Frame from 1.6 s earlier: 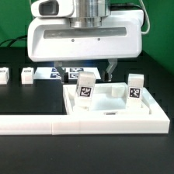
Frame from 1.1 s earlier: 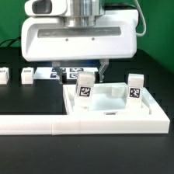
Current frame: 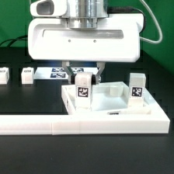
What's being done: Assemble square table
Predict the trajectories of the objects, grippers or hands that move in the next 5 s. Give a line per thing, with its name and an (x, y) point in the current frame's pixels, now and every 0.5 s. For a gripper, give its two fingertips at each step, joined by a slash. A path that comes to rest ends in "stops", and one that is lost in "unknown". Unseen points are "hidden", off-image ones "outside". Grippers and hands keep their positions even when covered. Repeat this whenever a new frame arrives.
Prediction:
gripper: (76, 84)/(91, 84) (77, 82)/(88, 85) (80, 81)/(85, 85) (79, 81)/(91, 87) (75, 82)/(102, 87) (71, 83)/(104, 86) (60, 79)/(93, 78) (76, 82)/(109, 81) (70, 80)/(103, 80) (66, 82)/(98, 81) (75, 81)/(91, 82)

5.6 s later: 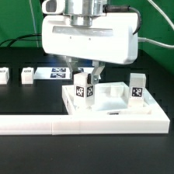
white square tabletop: (106, 100) (106, 100) (107, 100) (107, 100) (107, 100) (107, 100) (107, 101) (107, 101) (107, 100) (111, 102) (114, 103)
white table leg: (137, 91) (137, 91) (137, 91) (137, 91) (137, 91) (137, 91) (137, 92) (136, 92) (137, 91) (140, 94) (141, 95)
gripper: (78, 80)/(90, 83) (80, 80)/(87, 84) (77, 80)/(89, 86) (72, 80)/(100, 85) (69, 82)/(102, 84) (67, 83)/(100, 83) (72, 83)/(94, 84) (74, 83)/(89, 84) (76, 83)/(88, 85) (78, 83)/(83, 87) (78, 82)/(86, 89)

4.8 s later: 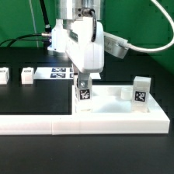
gripper: (78, 83)/(81, 87) (78, 82)/(96, 89) (72, 84)/(102, 88) (68, 85)/(102, 86) (74, 86)/(94, 86) (77, 86)/(92, 87) (79, 84)/(89, 88) (80, 85)/(84, 89) (81, 84)/(84, 90) (79, 84)/(101, 90) (74, 86)/(106, 89)

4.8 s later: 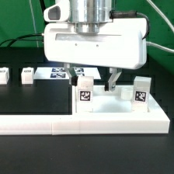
gripper: (78, 85)/(106, 90) (72, 87)/(105, 89) (74, 87)/(99, 88) (78, 88)/(93, 89) (79, 87)/(88, 90) (83, 86)/(85, 91) (83, 85)/(85, 94) (77, 85)/(95, 93) (69, 86)/(99, 91) (67, 88)/(101, 89) (74, 89)/(93, 89)

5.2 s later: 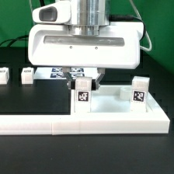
gripper: (76, 89)/(91, 89) (72, 89)/(85, 91) (77, 88)/(85, 91) (81, 87)/(83, 91) (85, 87)/(81, 91) (89, 86)/(80, 93) (86, 81)/(84, 91) (73, 77)/(82, 84) (75, 75)/(85, 82) (67, 72)/(87, 77) (64, 68)/(85, 71)

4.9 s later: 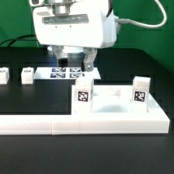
gripper: (64, 67)/(85, 70) (62, 70)/(88, 72) (60, 74)/(88, 75) (58, 77)/(87, 78) (57, 87)/(86, 87) (54, 89)/(84, 89) (57, 94)/(86, 94) (58, 100)/(87, 100) (63, 100)/(82, 100) (71, 100)/(74, 100) (71, 100)/(74, 100)

